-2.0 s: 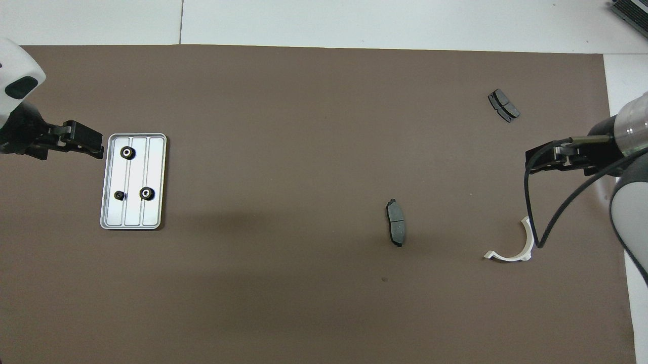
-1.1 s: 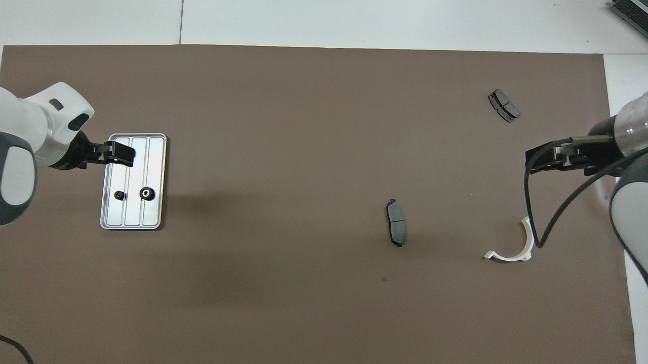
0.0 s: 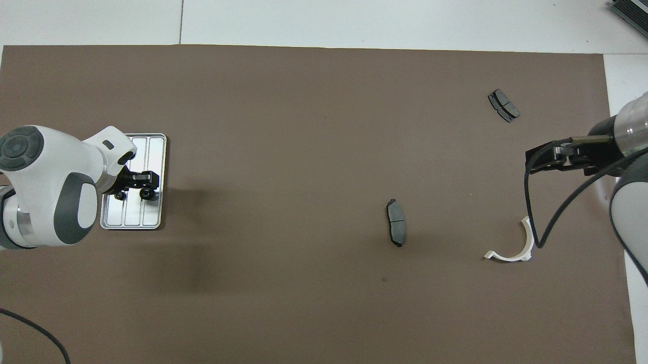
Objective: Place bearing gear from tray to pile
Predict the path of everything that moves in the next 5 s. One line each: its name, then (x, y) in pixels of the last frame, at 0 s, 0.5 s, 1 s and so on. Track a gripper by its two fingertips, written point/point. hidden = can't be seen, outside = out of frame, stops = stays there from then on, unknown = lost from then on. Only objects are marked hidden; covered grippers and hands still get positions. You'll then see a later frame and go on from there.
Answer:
black bearing gear: (147, 193) (147, 193) (147, 193) (148, 179) (162, 165) (273, 191) (286, 200) stops
robot's left gripper: (154, 184)/(128, 186) (155, 191)/(135, 193) (152, 192)/(139, 192) (152, 178)/(138, 180) (216, 168)/(203, 172) (283, 193)/(270, 197) (298, 184)/(274, 192) (204, 140)/(168, 152) (130, 141)/(95, 148) (137, 144)/(111, 148) (136, 146)/(116, 150)
robot's right gripper: (585, 169)/(530, 168) (585, 169)/(530, 168) (587, 169)/(532, 168) (591, 163)/(536, 161) (583, 162)/(528, 161) (583, 162)/(528, 161) (585, 162)/(530, 161) (567, 157)/(514, 157) (480, 151)/(432, 152) (392, 171)/(349, 168) (339, 189)/(300, 183)

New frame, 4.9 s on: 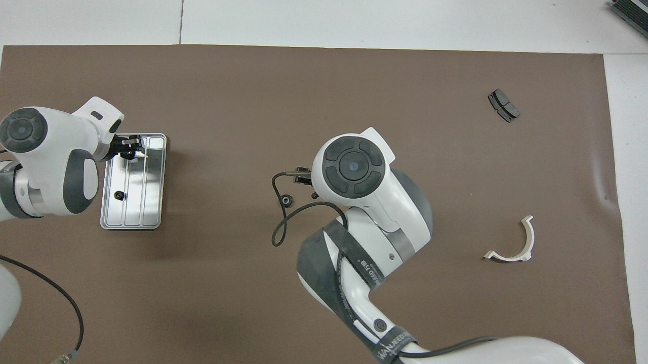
black bearing gear: (128, 153) (128, 153) (131, 149) (133, 143) (140, 140) (154, 140) (168, 140) (235, 151) (294, 169) (305, 182) (305, 182)
robot's left gripper: (136, 145)/(114, 149) (134, 146)/(120, 149) (136, 142)/(123, 144) (137, 134)/(124, 137) (148, 133)/(135, 137) (163, 133)/(150, 137) (212, 137)/(200, 142) (273, 156)/(261, 161) (308, 174)/(291, 180) (291, 152)/(259, 167) (177, 131)/(141, 142)
robot's right gripper: (351, 185)/(310, 180) (311, 198)/(276, 193) (308, 194)/(275, 188) (308, 200)/(279, 194) (302, 200)/(277, 195) (295, 199)/(283, 197) (308, 185)/(295, 183) (385, 146)/(372, 144) (450, 139)/(437, 138) (480, 147)/(467, 147) (497, 143)/(471, 145)

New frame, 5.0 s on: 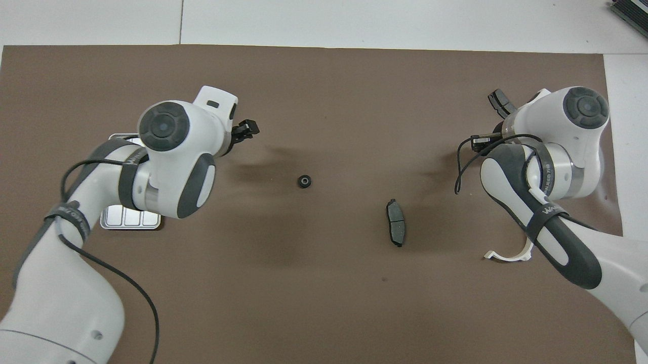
small black bearing gear: hidden (118, 195) (118, 195) (118, 195) (118, 195) (120, 194) (123, 191) (128, 167) (197, 161) hidden (295, 185)
robot's left gripper: (177, 131)/(141, 142) (132, 165)/(95, 168) (132, 179)/(101, 181) (131, 186)/(108, 188) (128, 189)/(114, 190) (126, 188)/(116, 189) (123, 174)/(114, 175) (157, 157)/(148, 159) (241, 160)/(232, 164) (303, 176)/(291, 181) (299, 157)/(266, 174)
robot's right gripper: (497, 143)/(471, 145) (458, 129)/(422, 130) (400, 134)/(362, 129) (340, 158)/(305, 149) (326, 169)/(292, 161) (321, 178)/(292, 173) (316, 183)/(295, 180) (313, 180)/(301, 179) (358, 156)/(345, 153) (439, 162)/(425, 161) (507, 176)/(494, 176)

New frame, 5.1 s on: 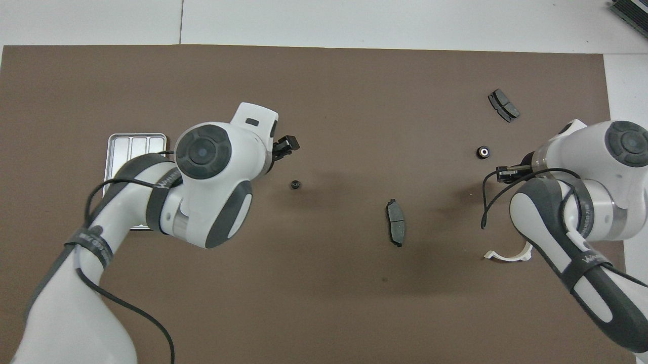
robot's left gripper: (287, 149)/(253, 167) (178, 132)/(136, 145) (76, 160)/(23, 165) (58, 189)/(0, 192) (76, 184)/(23, 186) (78, 178)/(24, 180) (83, 179)/(30, 181) stops
robot's right gripper: (514, 177)/(501, 178) (519, 179)/(506, 180) (524, 178)/(496, 179) (477, 163)/(440, 162) (409, 152)/(372, 146) (351, 157)/(317, 148) (319, 174)/(287, 167) (311, 180)/(287, 177) (305, 186)/(289, 184) (303, 184)/(295, 183) (334, 177)/(325, 176)

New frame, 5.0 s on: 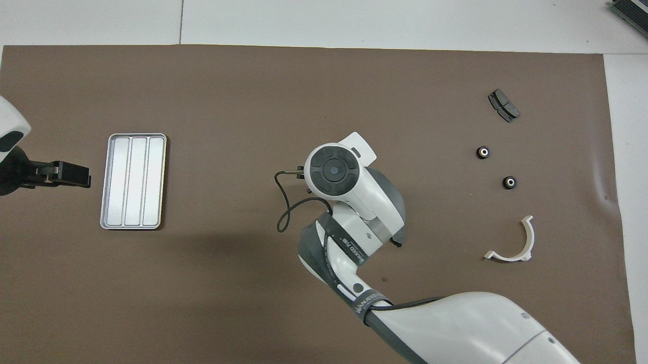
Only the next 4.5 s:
robot's right gripper: (334, 177)/(325, 176) (414, 191)/(404, 191) (469, 191)/(460, 191) (488, 191)/(478, 192) (500, 187)/(469, 190) (512, 162)/(474, 166) (540, 140)/(495, 143) (565, 150)/(513, 150) (573, 165)/(519, 165) (574, 174)/(520, 174)

